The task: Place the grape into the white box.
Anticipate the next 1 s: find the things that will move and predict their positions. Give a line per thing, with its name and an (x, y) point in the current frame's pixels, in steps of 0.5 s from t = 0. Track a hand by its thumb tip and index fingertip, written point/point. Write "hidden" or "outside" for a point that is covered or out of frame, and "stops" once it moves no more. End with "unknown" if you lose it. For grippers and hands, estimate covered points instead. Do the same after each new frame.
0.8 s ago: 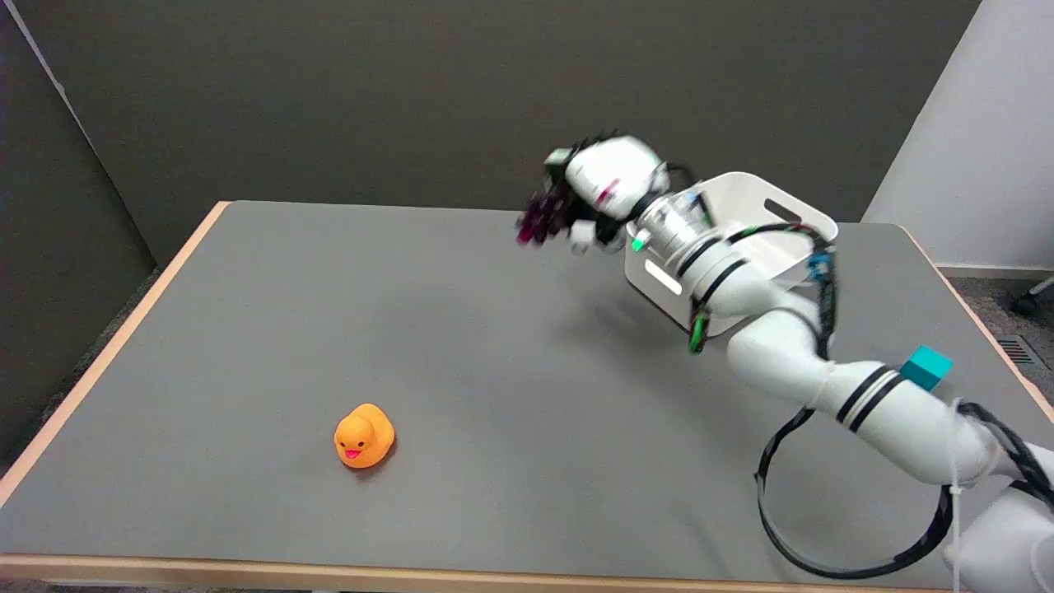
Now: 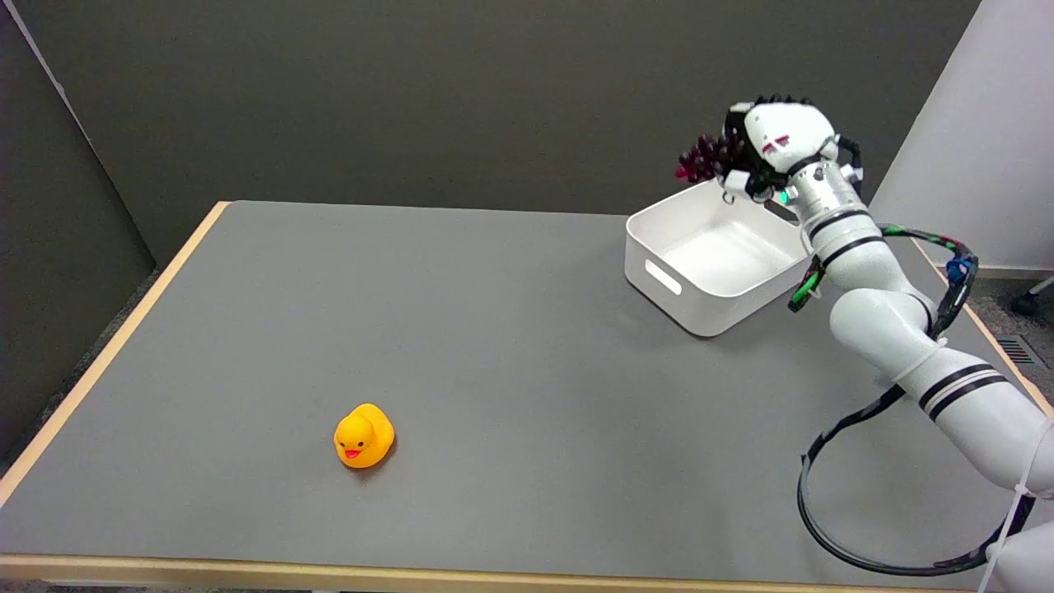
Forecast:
purple grape bunch: (711, 158) (702, 250) (665, 262)
white five-fingered robot hand: (726, 173)/(728, 142) (698, 201)/(735, 112) (703, 173)/(749, 97)

